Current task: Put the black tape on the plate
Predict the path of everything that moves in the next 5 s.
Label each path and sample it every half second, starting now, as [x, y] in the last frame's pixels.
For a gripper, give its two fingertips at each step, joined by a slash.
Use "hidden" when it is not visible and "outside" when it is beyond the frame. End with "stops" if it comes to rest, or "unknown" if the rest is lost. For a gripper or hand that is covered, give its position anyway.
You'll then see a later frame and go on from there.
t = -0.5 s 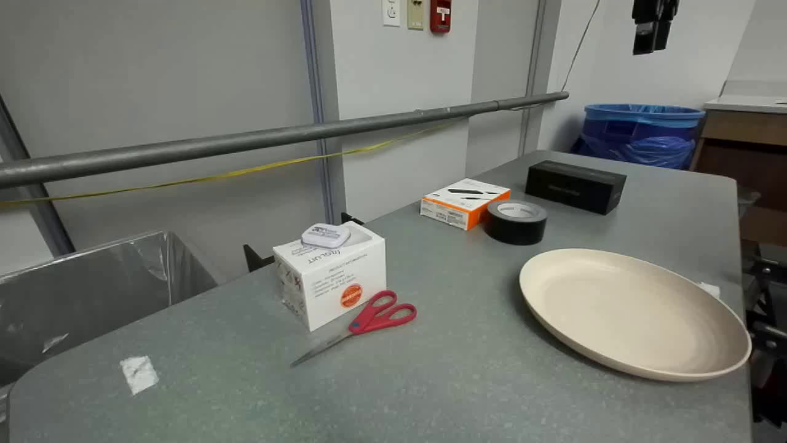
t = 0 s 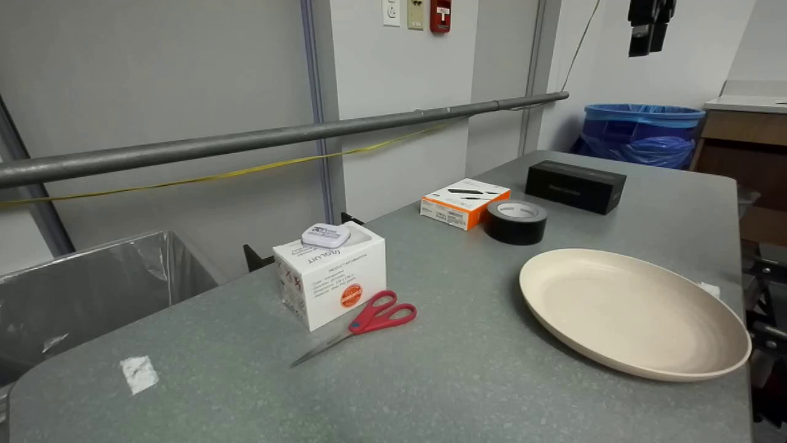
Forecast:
black tape roll: [515, 221] [515, 221] [515, 221] [515, 221] [511, 219] [508, 217] [523, 209] [570, 223] [610, 263] [605, 285] [601, 304]
robot gripper: [637, 57]/[655, 52] [604, 102]/[625, 93] [571, 147]/[594, 135] [539, 190]/[564, 174] [530, 198]/[545, 187] [521, 205]/[526, 200] [531, 199]/[534, 195] [571, 207]/[574, 203] [603, 241]/[604, 235] [596, 264]/[591, 252] [590, 284]/[580, 267]

